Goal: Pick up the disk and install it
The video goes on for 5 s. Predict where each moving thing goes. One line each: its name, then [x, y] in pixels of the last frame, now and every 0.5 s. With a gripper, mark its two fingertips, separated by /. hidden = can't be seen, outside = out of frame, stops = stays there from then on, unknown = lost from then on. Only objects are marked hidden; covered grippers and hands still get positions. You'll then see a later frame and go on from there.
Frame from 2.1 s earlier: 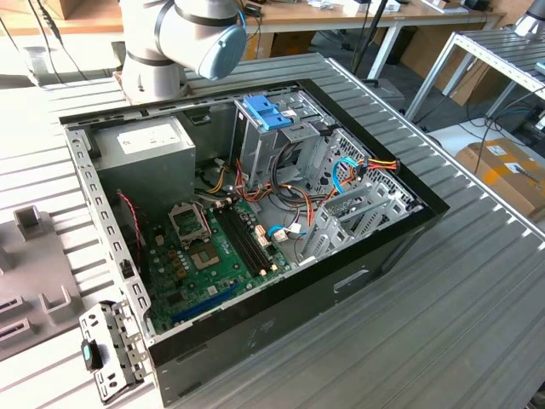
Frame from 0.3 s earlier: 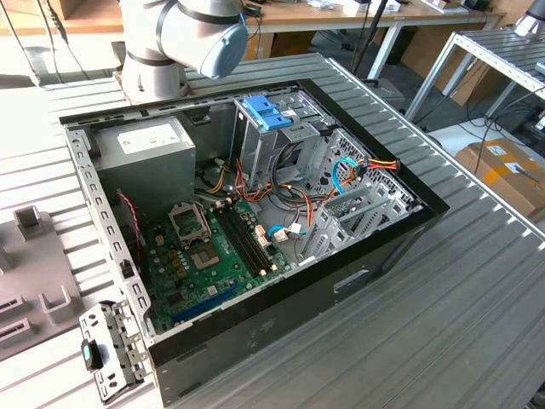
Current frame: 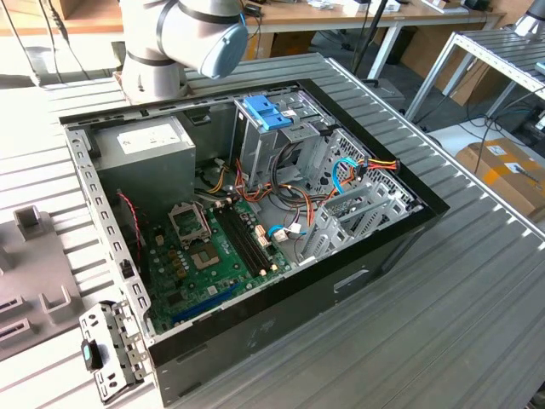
hard disk in blue caddy: hidden [3, 72] [5, 65] [9, 53] [13, 49] [16, 46] [22, 43] [27, 42] [33, 42] [38, 41] [45, 40]
gripper: outside outside outside outside outside outside outside outside outside outside outside/[1, 8]

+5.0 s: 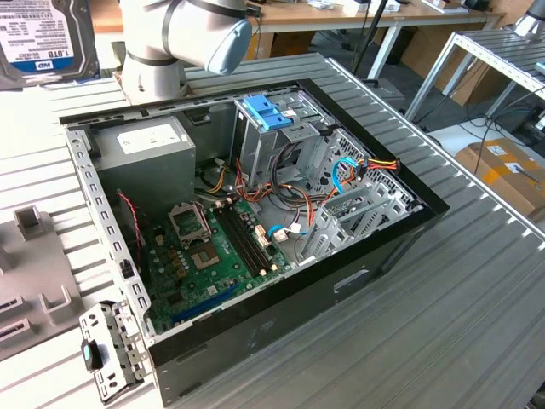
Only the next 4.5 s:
hard disk in blue caddy: [45, 40] [51, 40] [57, 39] [67, 38] [75, 37] [82, 37] [89, 37] [97, 36] [104, 36] [110, 35]
gripper: outside/[1, 8] outside/[19, 7] outside/[31, 6] outside/[44, 5] outside/[52, 5] outside/[61, 4] outside/[71, 4] outside/[79, 4] outside/[90, 3] outside/[96, 3]

